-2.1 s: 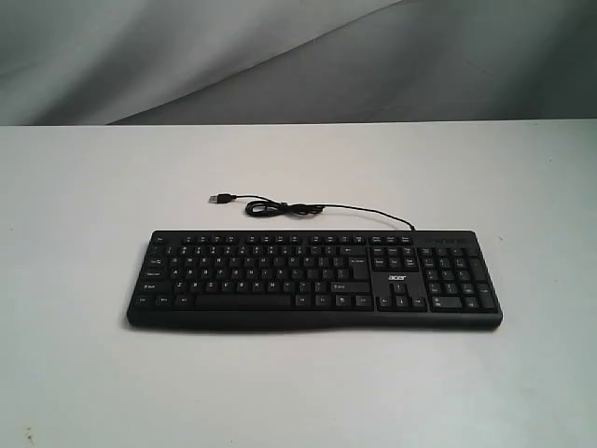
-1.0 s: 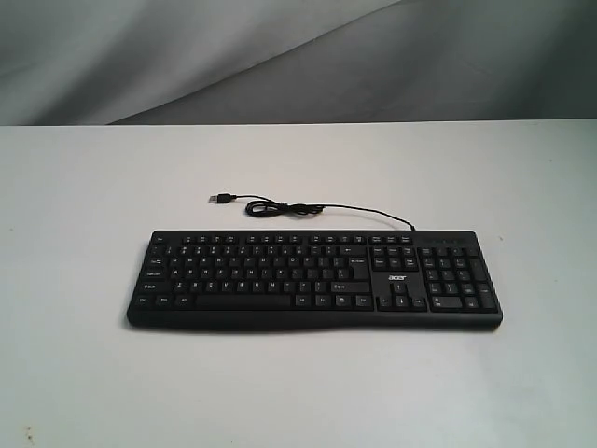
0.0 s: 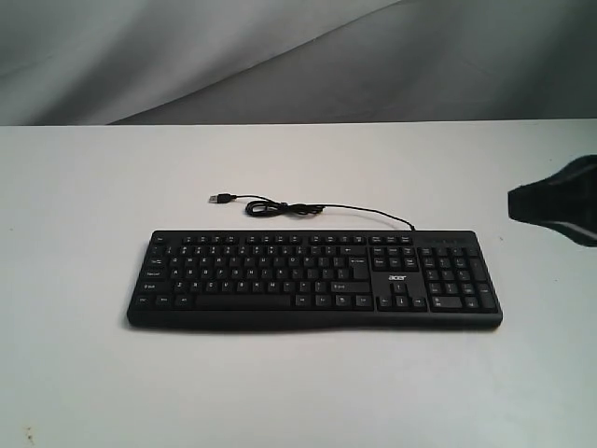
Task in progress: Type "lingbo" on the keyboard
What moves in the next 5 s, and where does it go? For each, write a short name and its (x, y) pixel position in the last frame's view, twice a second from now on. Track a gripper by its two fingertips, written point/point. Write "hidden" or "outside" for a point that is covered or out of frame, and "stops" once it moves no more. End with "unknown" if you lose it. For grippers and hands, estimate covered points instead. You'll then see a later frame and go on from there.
robot's right gripper: (517, 199)/(517, 199) (387, 249)/(387, 249) (294, 230)/(294, 230) (289, 246)/(289, 246) (291, 257)/(291, 257) (290, 256)/(290, 256) (288, 260)/(288, 260) (288, 258)/(288, 258) (289, 265)/(289, 265) (285, 242)/(285, 242) (269, 228)/(269, 228)

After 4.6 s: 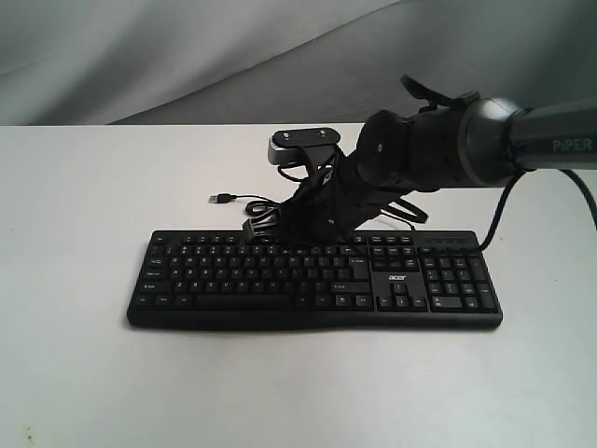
robot's right gripper: (284, 240)/(284, 240) (267, 233)/(267, 233) (275, 242)/(275, 242) (273, 249)/(273, 249) (272, 250)/(272, 250) (273, 256)/(273, 256) (269, 243)/(269, 243) (248, 268)/(248, 268) (249, 269)/(249, 269) stops

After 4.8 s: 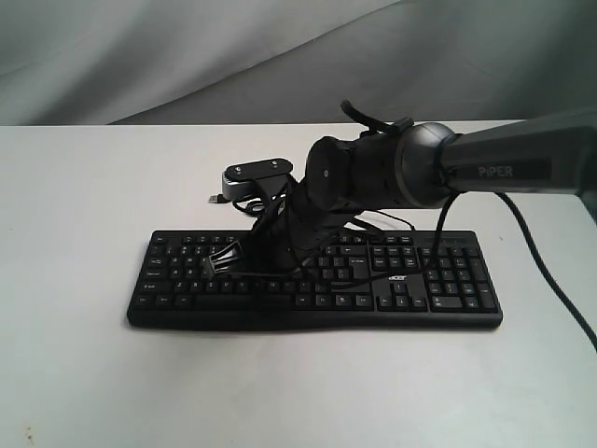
robot's right gripper: (249, 272)/(249, 272) (249, 272)/(249, 272) (250, 278)/(250, 278) (244, 257)/(244, 257) (226, 252)/(226, 252) (225, 262)/(225, 262) (228, 262)/(228, 262) (230, 266)/(230, 266) (229, 264)/(229, 264) (238, 270)/(238, 270) (229, 267)/(229, 267)

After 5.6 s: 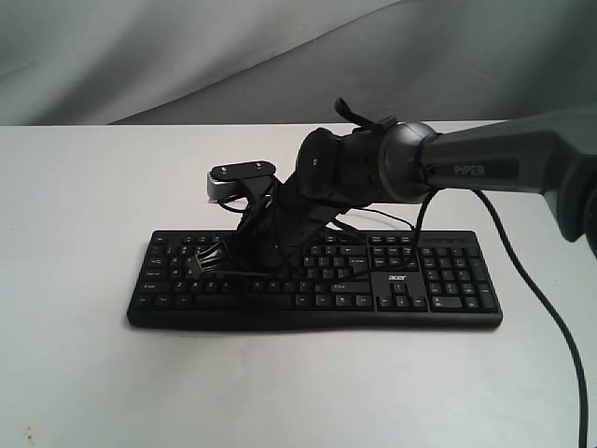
robot's right gripper: (229, 277)/(229, 277) (233, 277)/(233, 277) (234, 279)/(234, 279) (231, 248)/(231, 248) (281, 230)/(281, 230) (287, 238)/(287, 238) (286, 245)/(286, 245) (286, 245)/(286, 245) (286, 253)/(286, 253) (285, 211)/(285, 211) (346, 155)/(346, 155)

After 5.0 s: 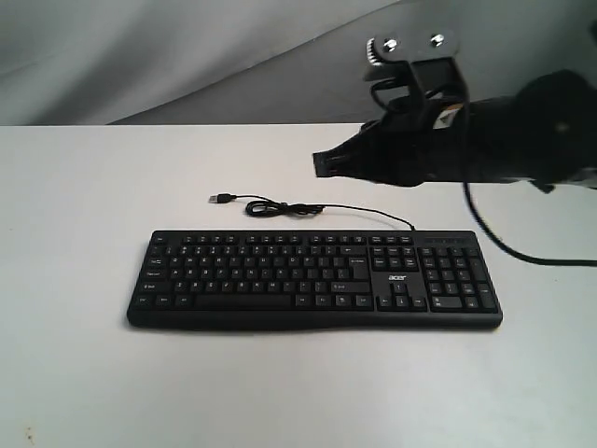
robot's right gripper: (352, 149)/(352, 149) outside outside outside outside outside outside stops

